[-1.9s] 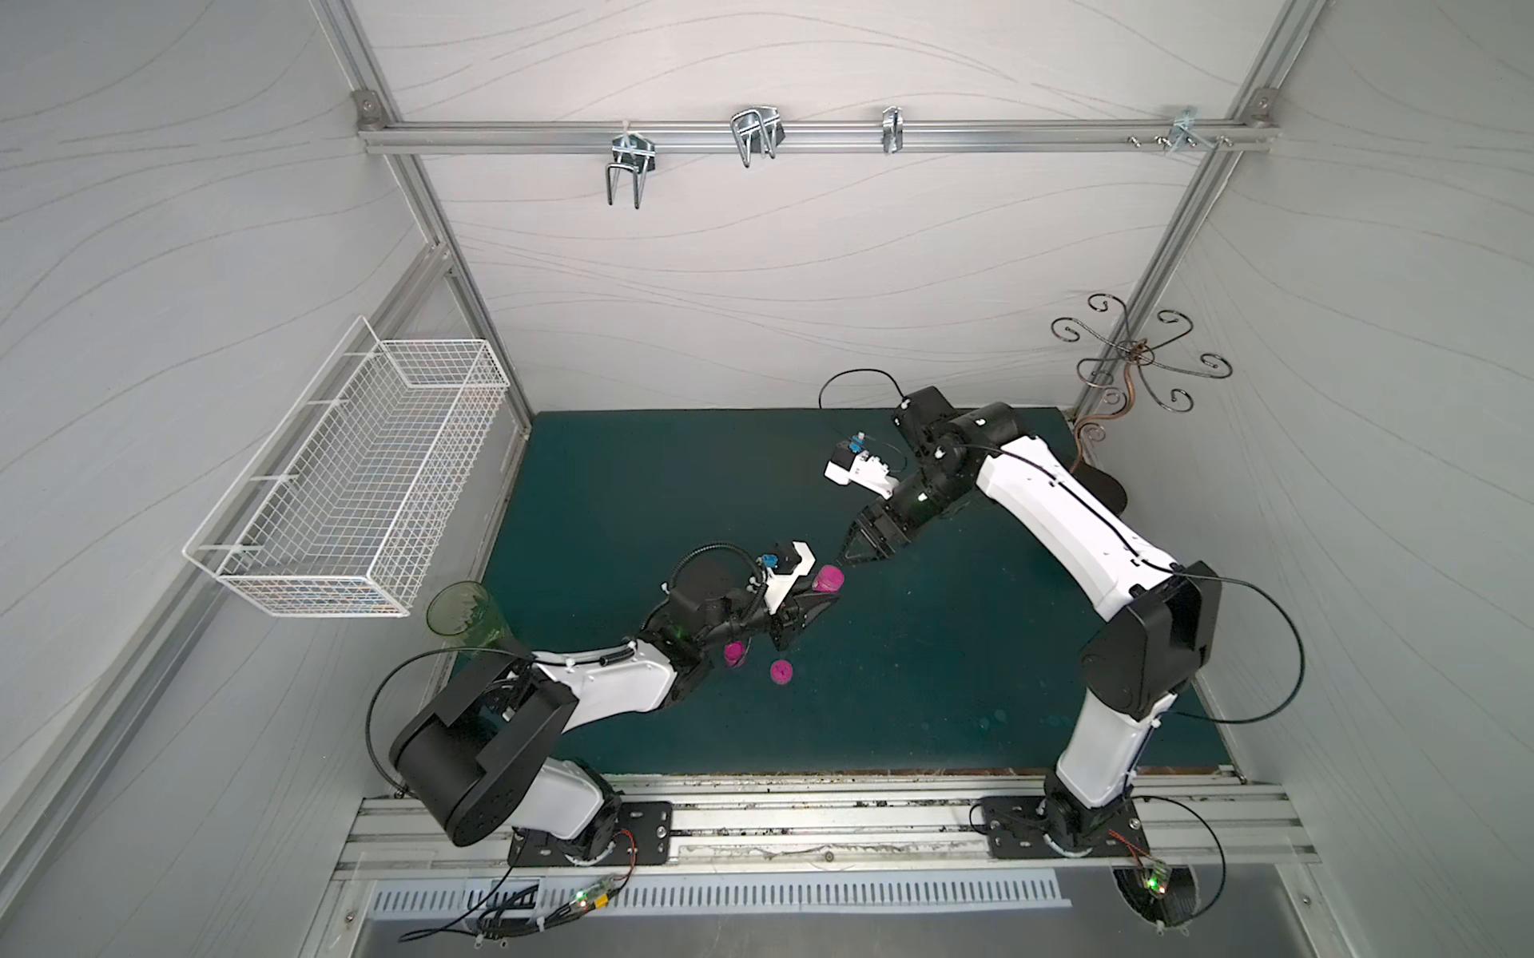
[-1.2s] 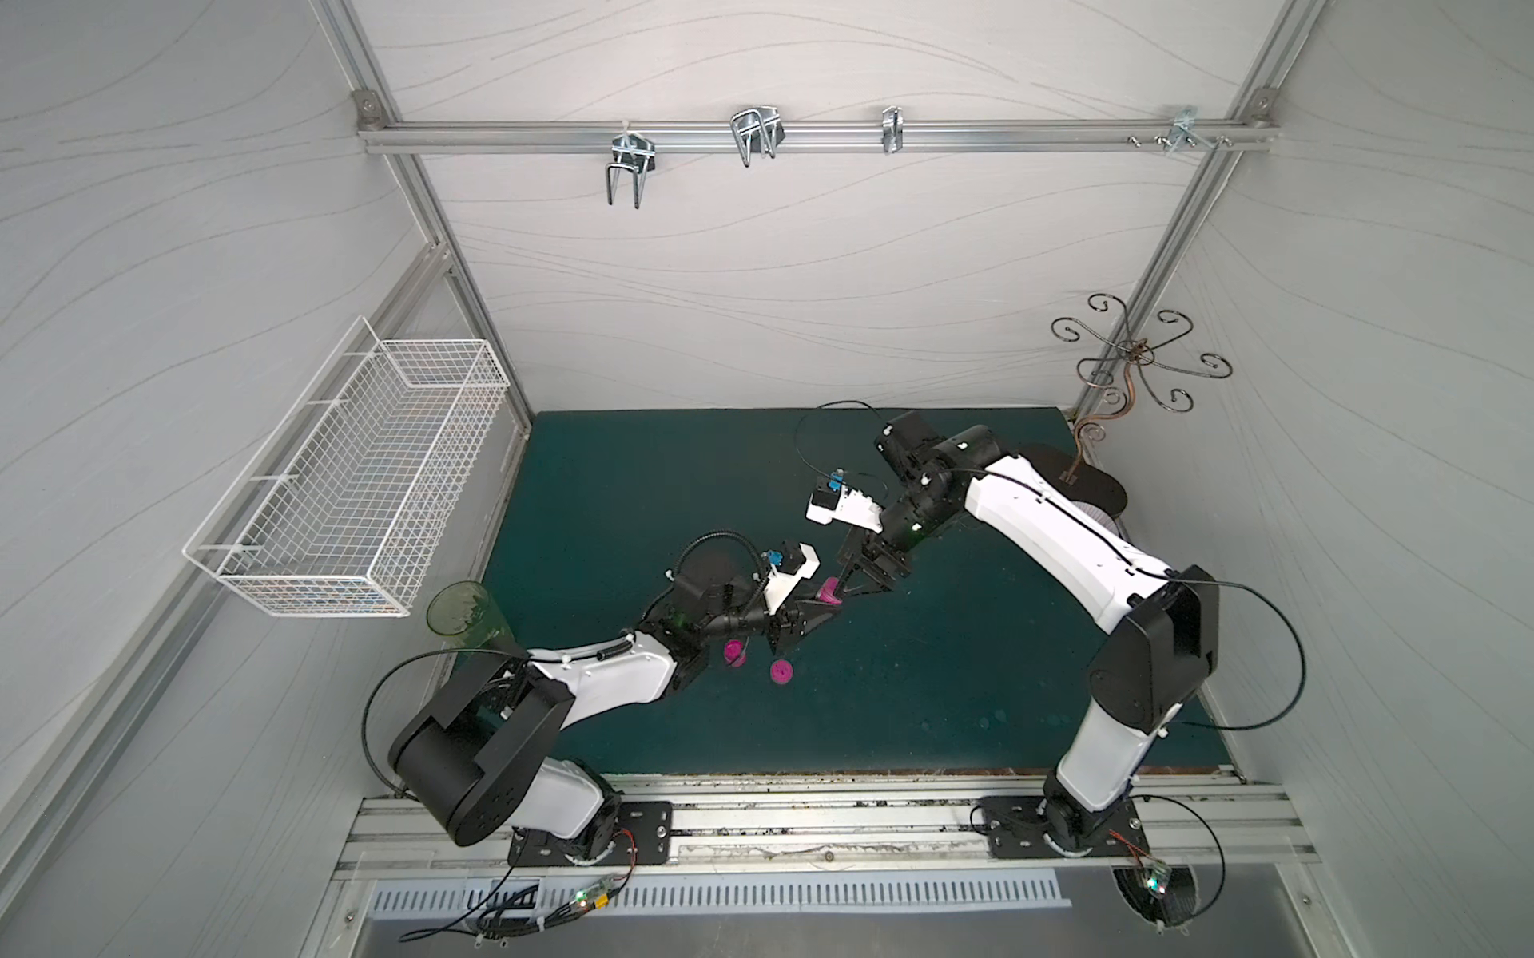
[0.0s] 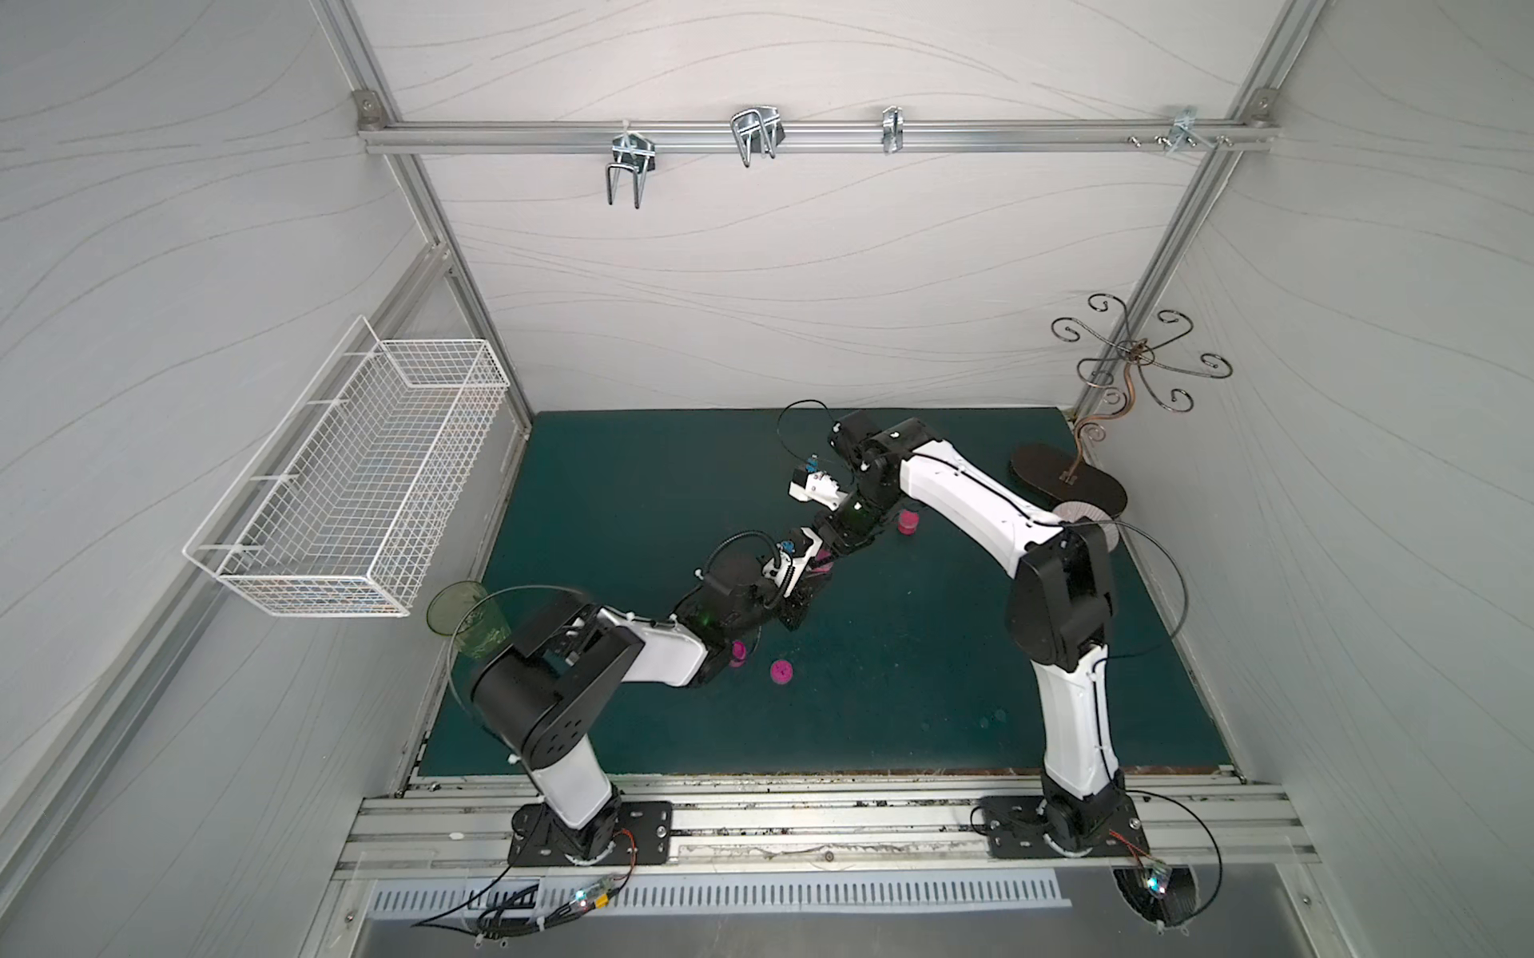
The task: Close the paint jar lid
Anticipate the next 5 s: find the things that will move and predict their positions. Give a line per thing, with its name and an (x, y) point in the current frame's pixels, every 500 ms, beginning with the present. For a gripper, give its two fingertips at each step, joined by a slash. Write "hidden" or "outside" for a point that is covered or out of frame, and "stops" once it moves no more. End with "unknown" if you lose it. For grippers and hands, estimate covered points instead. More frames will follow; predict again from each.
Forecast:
magenta paint jar with lid: (822, 563) (819, 565) (817, 568) (814, 570) (812, 569) (810, 561) (810, 543) (808, 539) (811, 539) (842, 532) (870, 522)
left gripper: (827, 577)/(810, 563) (825, 581)/(808, 566) (823, 584)/(807, 570) (822, 587)/(805, 572) (822, 586)/(803, 572) (822, 577)/(802, 565) (820, 554)/(801, 542) (822, 547)/(801, 536) (824, 551)/(798, 537) (818, 563)/(774, 553) (793, 579)/(749, 582)
right gripper: (810, 558)/(834, 563) (819, 562)/(844, 568) (827, 567)/(855, 573) (829, 570)/(856, 578) (806, 567)/(828, 578) (801, 558)/(822, 568) (801, 538)/(820, 547) (801, 534)/(820, 544) (804, 533)/(823, 544) (832, 533)/(852, 537) (856, 525)/(882, 525)

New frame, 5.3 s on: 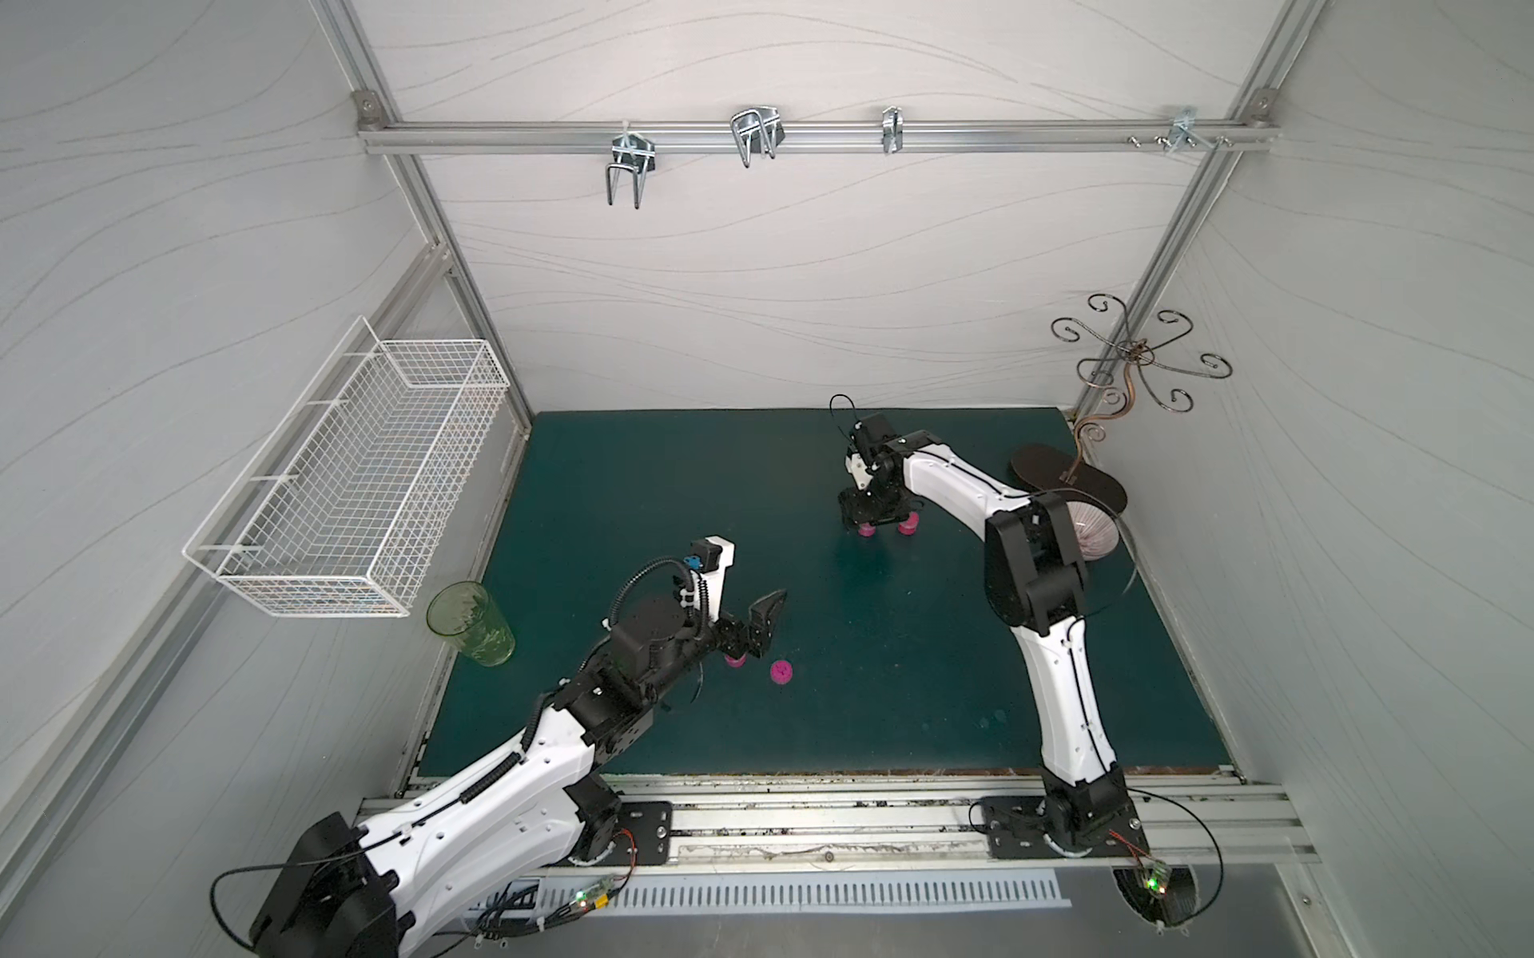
magenta paint jar: (733, 651) (733, 651) (733, 651) (733, 651) hidden hidden hidden hidden (834, 567) (840, 559) (819, 574)
left gripper: (786, 592)/(743, 594) (721, 551)/(712, 534) (702, 582)/(695, 558) (705, 587)/(693, 563) (702, 589)/(690, 565) (702, 589)/(690, 565) (702, 591)/(690, 567) (716, 591)/(707, 564) (761, 580)/(726, 551) (796, 594)/(773, 553) (796, 606)/(777, 564)
right gripper: (848, 525)/(882, 527) (832, 548)/(858, 563) (755, 663)/(786, 680) (726, 659)/(755, 678) (726, 656)/(745, 671) (725, 655)/(744, 669) (729, 649)/(748, 665) (775, 617)/(793, 634) (827, 562)/(844, 581) (833, 551)/(849, 570) (814, 566)/(828, 584)

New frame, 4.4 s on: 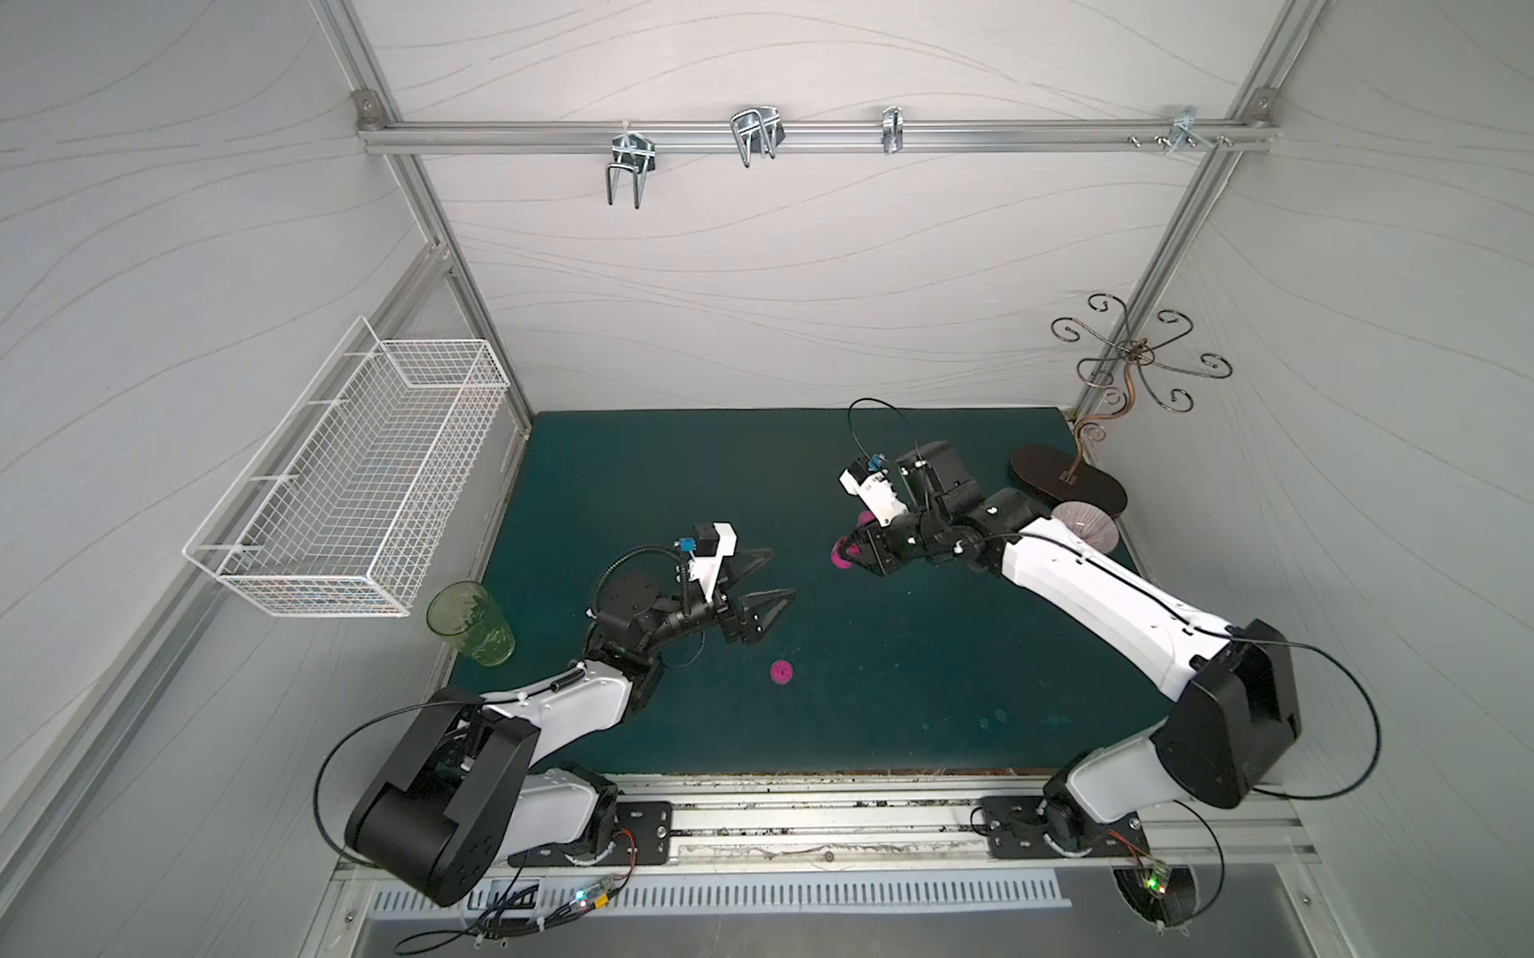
magenta paint jar: (844, 556) (823, 571) (802, 586) (792, 592) stops
left gripper: (796, 592)/(772, 551) (796, 604)/(776, 562) (796, 616)/(780, 573) (796, 619)/(781, 580) (796, 616)/(781, 584) stops
right gripper: (836, 548)/(853, 568) (817, 563)/(832, 582) (799, 578)/(811, 596) (789, 584)/(801, 601) stops

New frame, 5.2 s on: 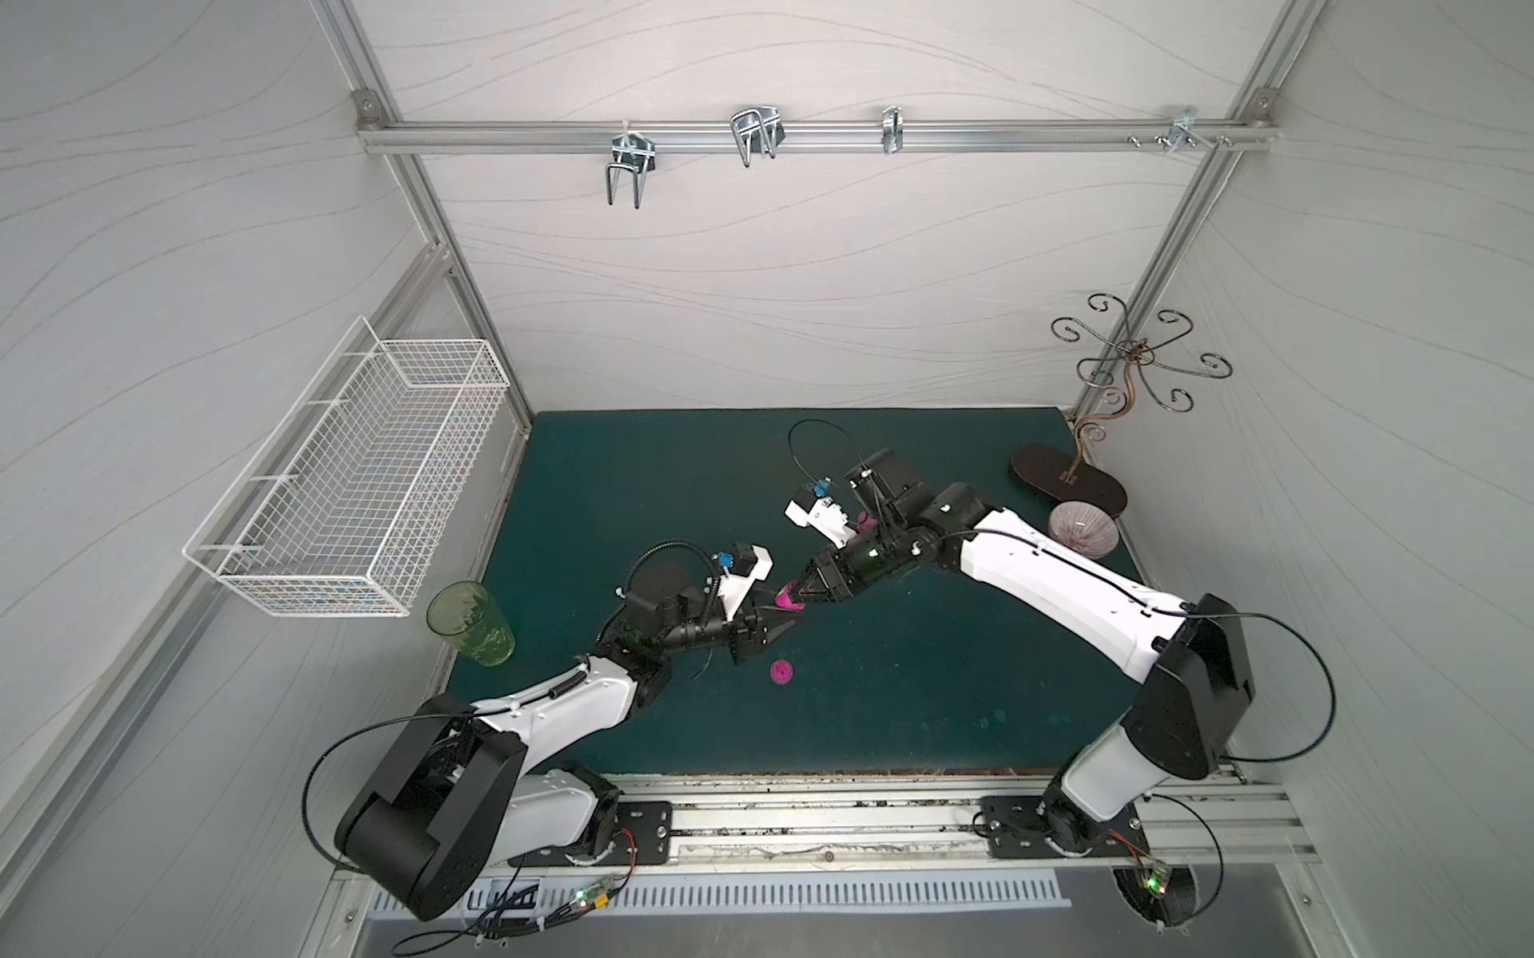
magenta paint jar: (789, 596) (789, 601) (789, 604) (796, 613) (798, 613) (789, 600) (781, 586) (772, 572) stops
left gripper: (801, 616)/(781, 596) (798, 620)/(781, 601) (798, 625)/(781, 604) (803, 632)/(786, 613) (805, 632)/(789, 613) (797, 618)/(780, 600) (789, 604)/(771, 588) (781, 589)/(762, 575) stops
right gripper: (786, 587)/(803, 604) (786, 592)/(805, 606) (789, 594)/(810, 606) (791, 601)/(817, 606) (796, 596)/(822, 604) (798, 631)/(824, 644) (801, 665)/(827, 685) (803, 699)/(829, 726) (781, 678)/(803, 709) (774, 673)/(791, 692) (787, 665)/(801, 681)

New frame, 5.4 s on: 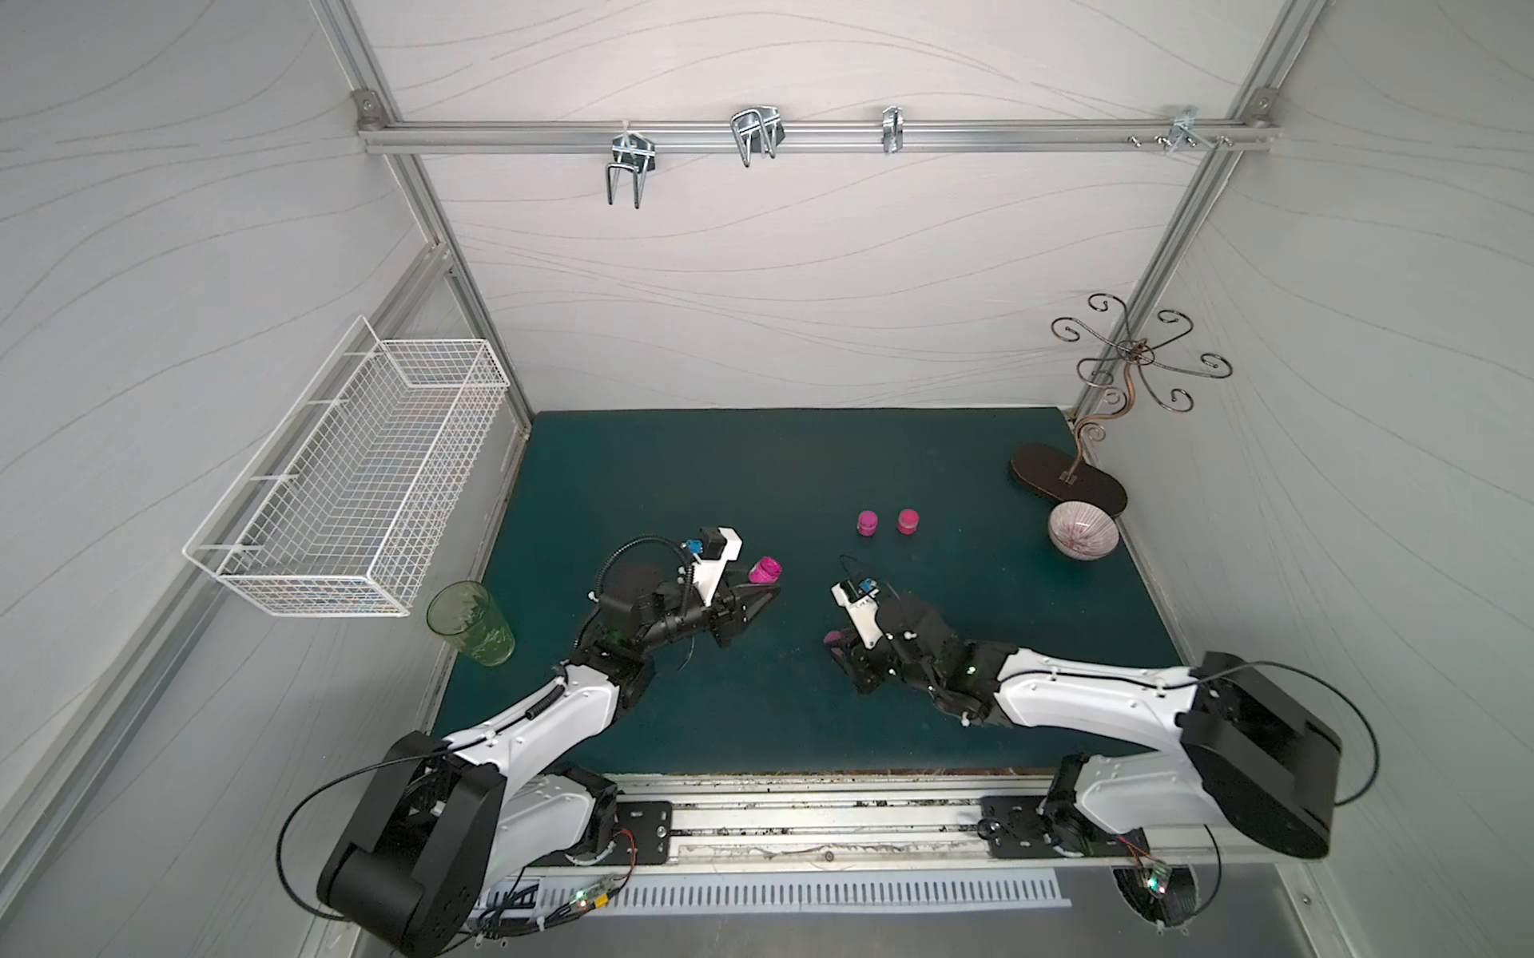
magenta jar lid: (834, 639) (853, 553) (821, 561) (801, 574) (793, 576) (786, 575) stops
right gripper: (829, 642)/(841, 656) (846, 553)/(858, 565) (814, 557)/(822, 571) (798, 570)/(803, 582) (791, 571)/(797, 584) (784, 570)/(791, 584) stops

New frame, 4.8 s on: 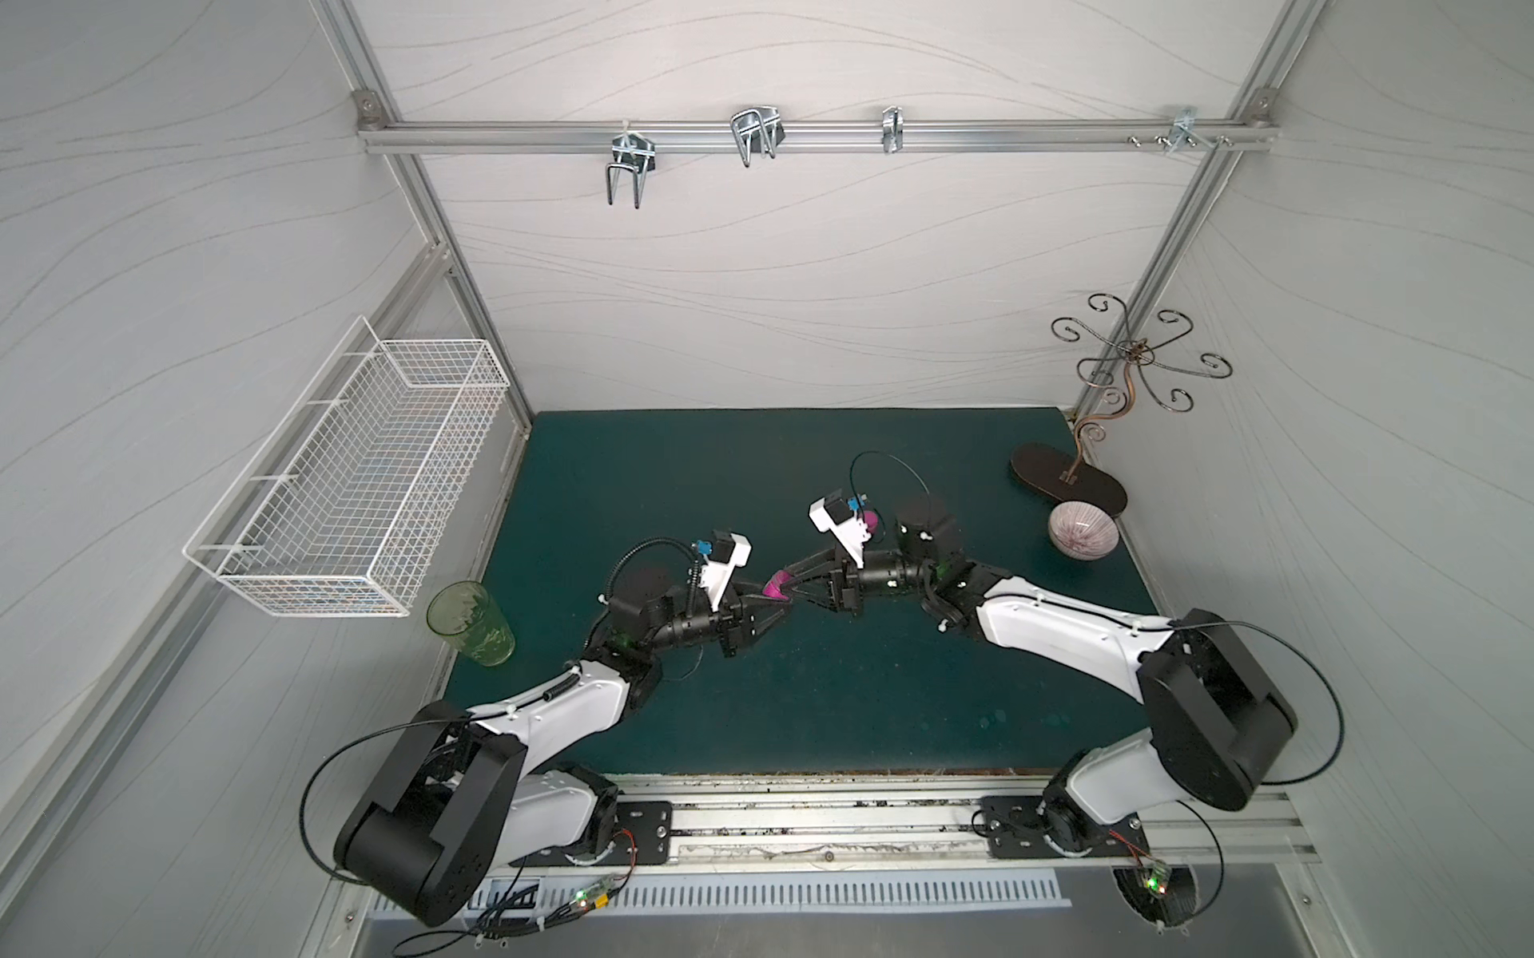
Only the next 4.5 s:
magenta paint jar: (777, 587) (765, 575) (767, 568) (775, 562) (777, 560) (803, 565) (815, 575) stops
magenta jar lid: (779, 580) (769, 568) (772, 560) (780, 557) (781, 553) (808, 563) stops
left gripper: (789, 606)/(769, 589) (779, 592)/(757, 577) (777, 584)/(757, 570) (786, 578)/(765, 567) (791, 575)/(767, 565) (815, 582)/(793, 570) (825, 592)/(805, 577) stops
right gripper: (777, 572)/(784, 589) (767, 563)/(774, 577) (769, 563)/(774, 582) (791, 556)/(792, 579) (834, 539)/(832, 553) (832, 532)/(834, 565) (823, 540)/(834, 576) (810, 556)/(829, 587) (804, 562)/(825, 580) (803, 565)/(825, 572)

